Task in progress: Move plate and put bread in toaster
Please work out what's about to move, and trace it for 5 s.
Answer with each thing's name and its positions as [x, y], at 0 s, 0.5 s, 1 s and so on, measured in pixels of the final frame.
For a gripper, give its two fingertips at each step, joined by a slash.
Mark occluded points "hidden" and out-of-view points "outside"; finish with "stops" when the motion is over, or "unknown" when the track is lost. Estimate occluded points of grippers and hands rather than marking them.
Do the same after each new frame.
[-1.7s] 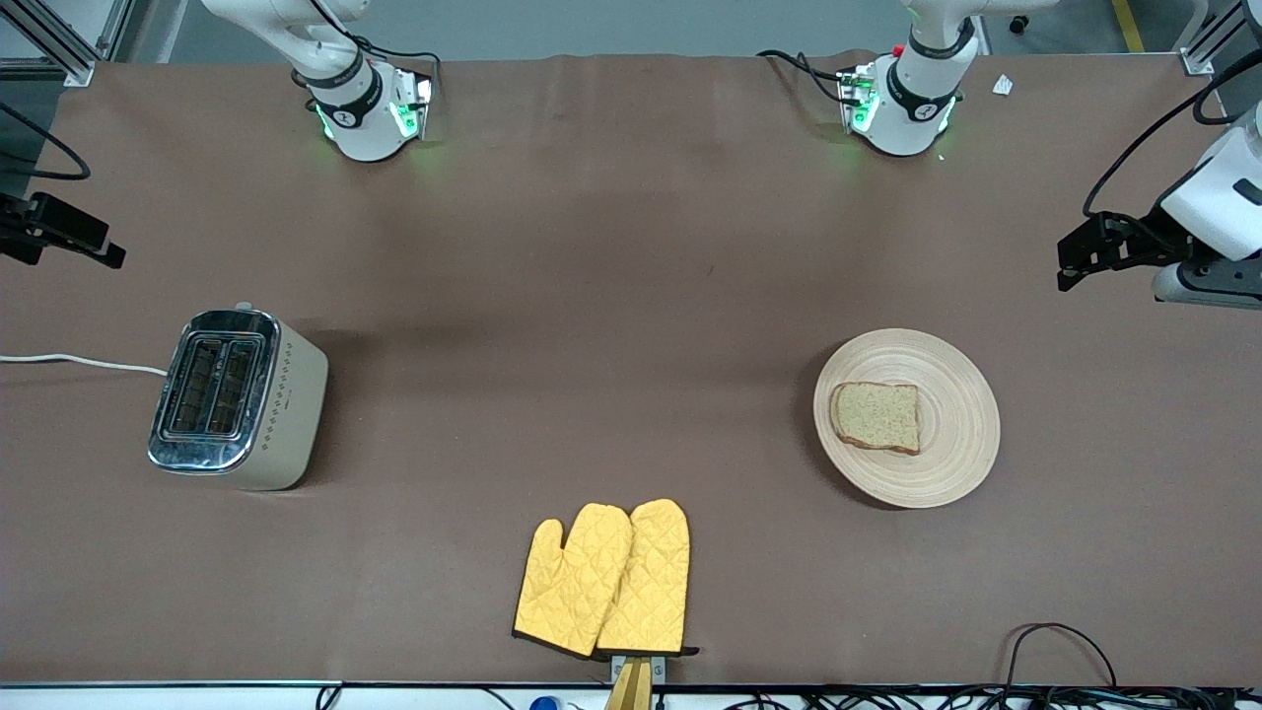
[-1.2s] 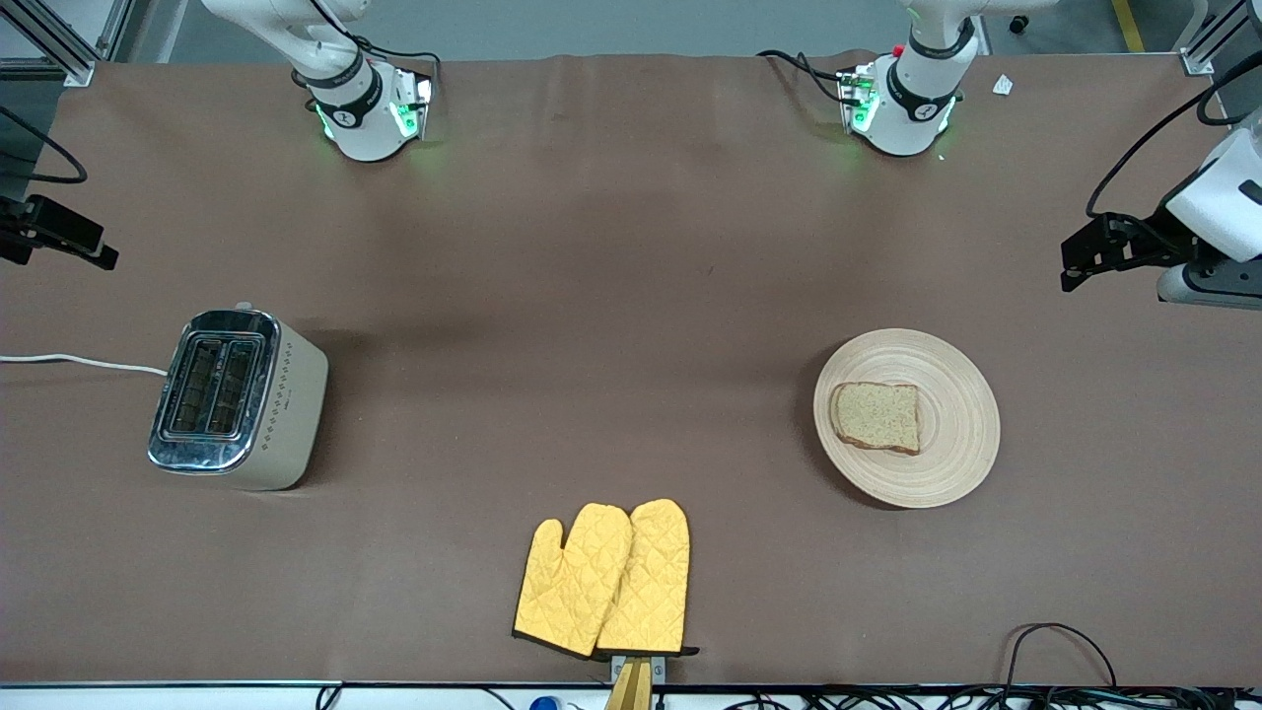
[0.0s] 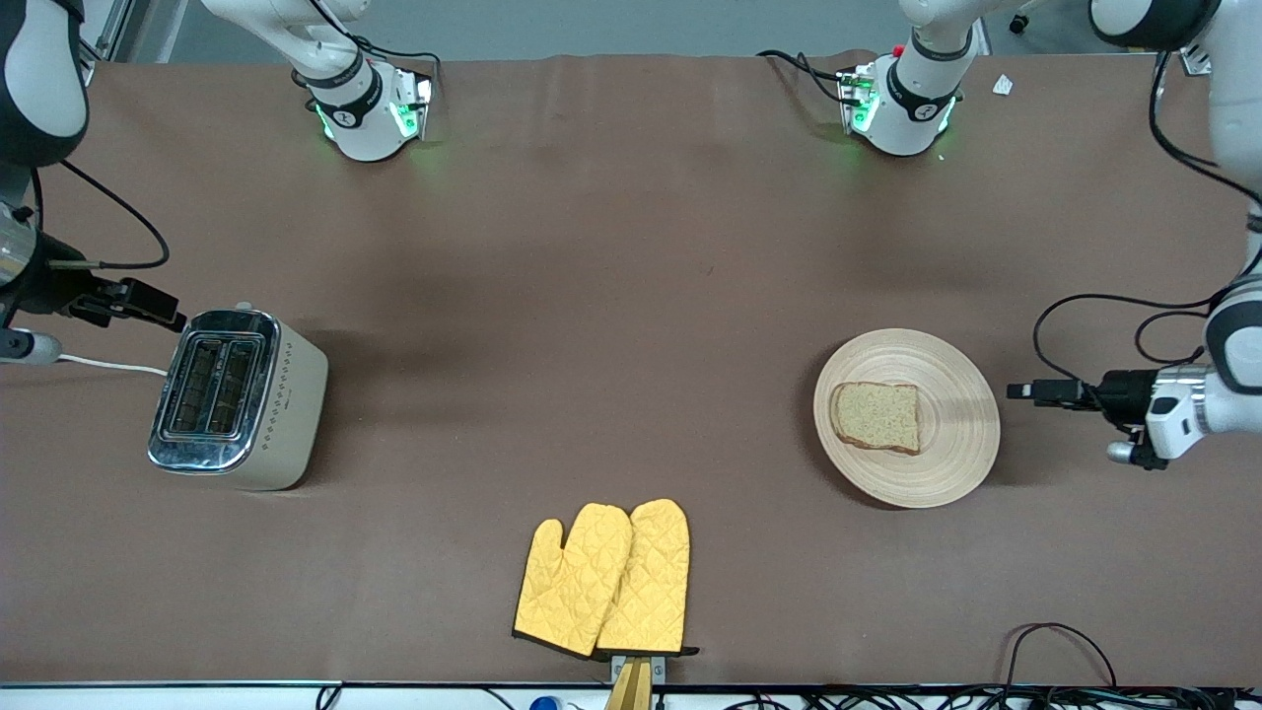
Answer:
round wooden plate: [907, 418] [907, 418] [907, 418] [891, 418] [814, 423] [695, 430] [573, 437] [541, 428] stops
slice of bread: [877, 416] [877, 416] [877, 416] [861, 416] [784, 421] [667, 430] [547, 439] [517, 432] stops
robot's left gripper: [1007, 393]/[1033, 400] [990, 404]/[1009, 412] [971, 409]/[984, 418] [973, 416]/[975, 418] [896, 424]/[897, 425] [755, 436]/[756, 438] [641, 425]/[644, 426] [601, 404]/[604, 405] [618, 429]/[638, 432] [740, 452]/[774, 458] [899, 424]/[950, 444]
robot's right gripper: [110, 320]/[179, 325] [62, 280]/[138, 284] [99, 288]/[171, 287] [227, 358]/[287, 354] [302, 400]/[358, 399] [337, 432]/[390, 435] [351, 421]/[402, 426] [385, 417]/[436, 424] [422, 421]/[466, 427] [443, 424]/[478, 428] [453, 422]/[481, 426]

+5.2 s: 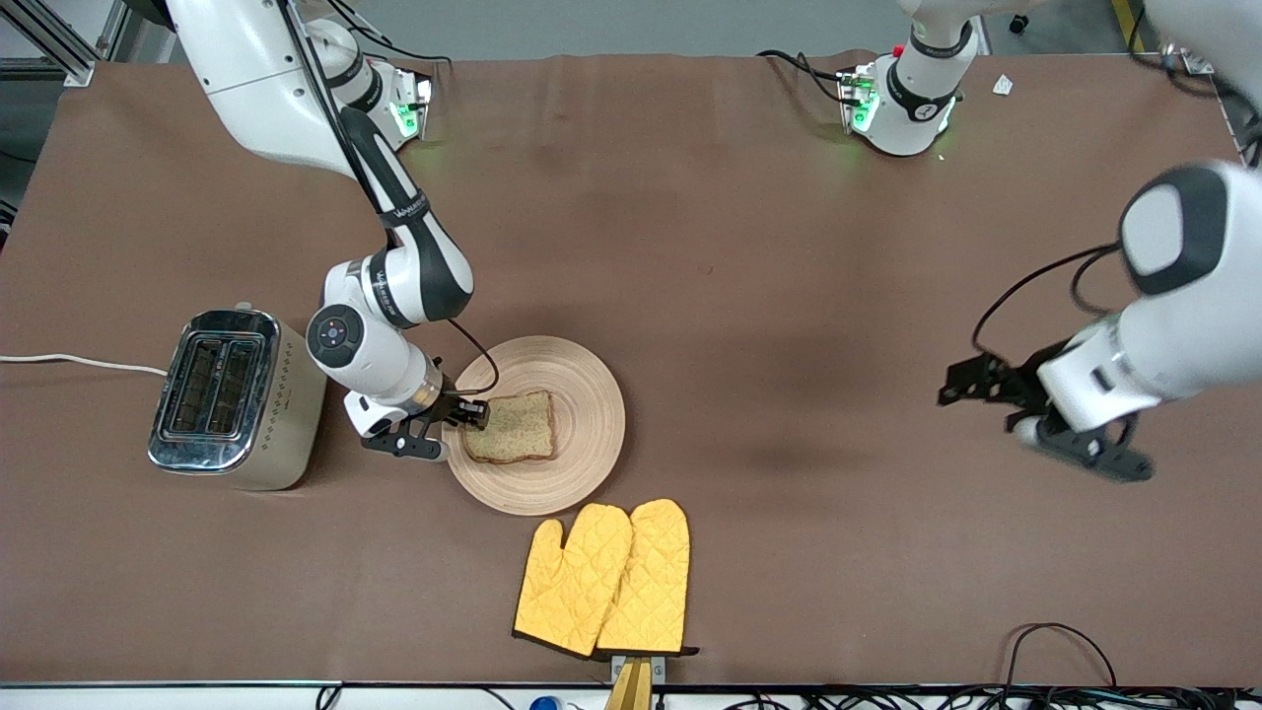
slice of bread: [509, 428] [509, 428] [508, 428] [507, 428] [452, 409] [362, 392] [263, 381] [207, 381] stops
robot's left gripper: [944, 397]/[1006, 422] [1023, 311]/[1101, 326] [1014, 286]/[1096, 300] [1026, 287]/[1111, 298] [1042, 287]/[1127, 297] [1059, 284]/[1146, 293] stops
robot's right gripper: [456, 421]/[482, 425] [462, 423]/[477, 425] [469, 424]/[470, 424] [467, 424]/[469, 424] [420, 399]/[422, 399] [317, 357]/[319, 358] [224, 328]/[226, 329] [186, 339]/[188, 340] [166, 349]/[168, 350] [186, 352]/[188, 353] [186, 361]/[188, 362]

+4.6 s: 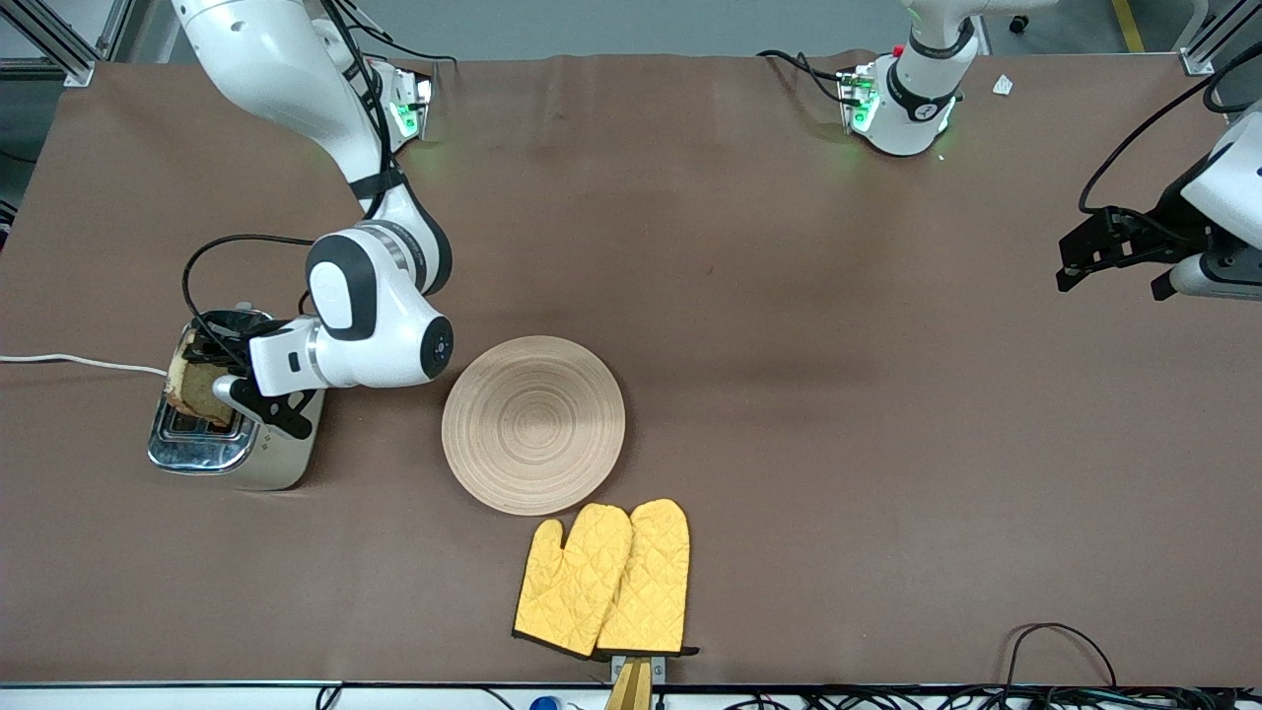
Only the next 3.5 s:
robot's right gripper: [186, 352]/[187, 353] [185, 360]/[187, 361] [202, 351]/[206, 354] [204, 341]/[250, 367] [213, 312]/[280, 349] [183, 272]/[258, 307] [99, 249]/[180, 269] [32, 261]/[117, 266]

